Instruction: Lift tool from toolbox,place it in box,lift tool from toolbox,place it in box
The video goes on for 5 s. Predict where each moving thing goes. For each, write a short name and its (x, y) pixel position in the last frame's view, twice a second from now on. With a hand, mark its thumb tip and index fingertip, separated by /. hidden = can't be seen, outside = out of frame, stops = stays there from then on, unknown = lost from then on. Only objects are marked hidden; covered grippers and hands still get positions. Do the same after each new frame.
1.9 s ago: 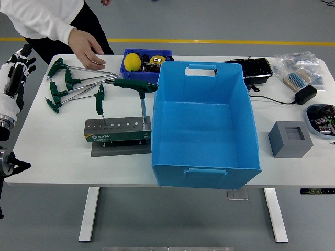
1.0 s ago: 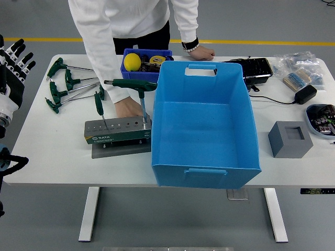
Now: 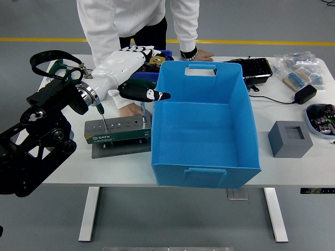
large green T-handle hex key: (139, 95) (139, 95) (139, 95) (139, 95) (140, 97) (140, 97) (141, 96) (141, 90) (138, 75) (143, 46) (173, 45)
white and black robot hand: (170, 96)/(160, 52) (158, 101)/(149, 65) (156, 101)/(143, 79) (157, 101)/(142, 90) (158, 96)/(136, 87) (156, 97)/(132, 85) (157, 97)/(134, 84) (158, 90)/(135, 75) (153, 72)/(130, 55) (159, 43)/(134, 23) (189, 41)/(164, 19)
human hand on the left: (151, 116)/(142, 123) (152, 116)/(142, 123) (152, 116)/(142, 123) (152, 116)/(142, 123) (152, 116)/(142, 123) (151, 116)/(142, 123) (150, 116)/(141, 123) (148, 117)/(140, 123) (146, 117)/(137, 122) (131, 117)/(121, 121) (127, 117)/(117, 121)

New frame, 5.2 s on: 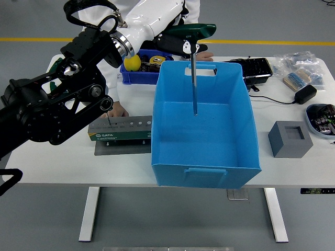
large green T-handle hex key: (192, 52) (202, 100) (211, 116) (221, 116) (231, 114) (197, 118) stops
white and black robot hand: (207, 48)/(182, 25) (217, 100)/(200, 78) (224, 119)/(210, 97) (229, 116)/(219, 94) (232, 90)/(225, 69) (201, 77)/(194, 55) (159, 99)/(151, 81) (135, 120)/(123, 104) (128, 130)/(116, 113) (125, 130)/(112, 112) (122, 129)/(110, 110)
human hand on the right: (200, 61)/(211, 61) (200, 61)/(211, 61) (200, 61)/(211, 61) (200, 61)/(211, 61) outside (200, 52)/(211, 53) (196, 56)/(214, 62) (197, 57)/(213, 66) (208, 47)/(220, 50) (207, 61)/(218, 61) (207, 61)/(219, 61)

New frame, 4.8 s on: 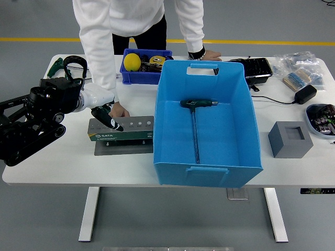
small green T-handle hex key: (105, 111) (103, 110) (103, 107) (106, 93) (116, 69) (165, 46) (190, 83) (201, 103) (198, 144) (197, 154) (197, 154)
white and black robot hand: (123, 130)/(110, 111) (119, 129)/(108, 109) (109, 123)/(107, 105) (121, 105)/(113, 88) (137, 78)/(122, 61) (187, 50)/(162, 42) (209, 89)/(187, 83) (215, 120)/(207, 107) (211, 123)/(206, 105) (200, 75)/(192, 45) (106, 58)/(95, 53)
human hand on the left: (129, 116)/(118, 121) (128, 117)/(115, 120) (120, 109)/(108, 117) outside (106, 9)/(105, 10) (88, 10)/(89, 11) (39, 8)/(36, 8) outside outside outside outside
human hand on the right: (207, 61)/(219, 61) (207, 61)/(219, 61) (207, 61)/(219, 61) (203, 49)/(210, 51) (186, 39)/(190, 44) outside (102, 19)/(108, 23) outside outside outside outside

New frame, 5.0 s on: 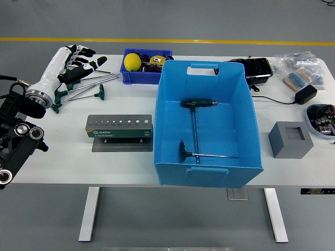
white and black robot hand: (106, 58)/(95, 53) (92, 84)/(85, 85) (94, 91)/(87, 93) (100, 99)/(94, 102) (103, 107)/(96, 109) (102, 108)/(95, 112) (102, 109)/(94, 113) (102, 110)/(94, 114) (103, 111)/(95, 116) (101, 108)/(93, 113) (87, 97)/(80, 101)

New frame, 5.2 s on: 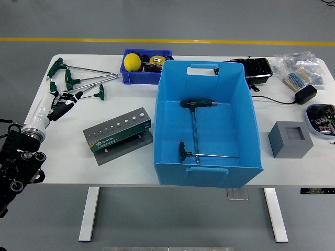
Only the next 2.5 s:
white and black robot hand: (82, 92)/(74, 96) (49, 77)/(43, 84) (31, 75)/(42, 82) (25, 70)/(45, 78) (25, 69)/(48, 77) (21, 66)/(45, 73)

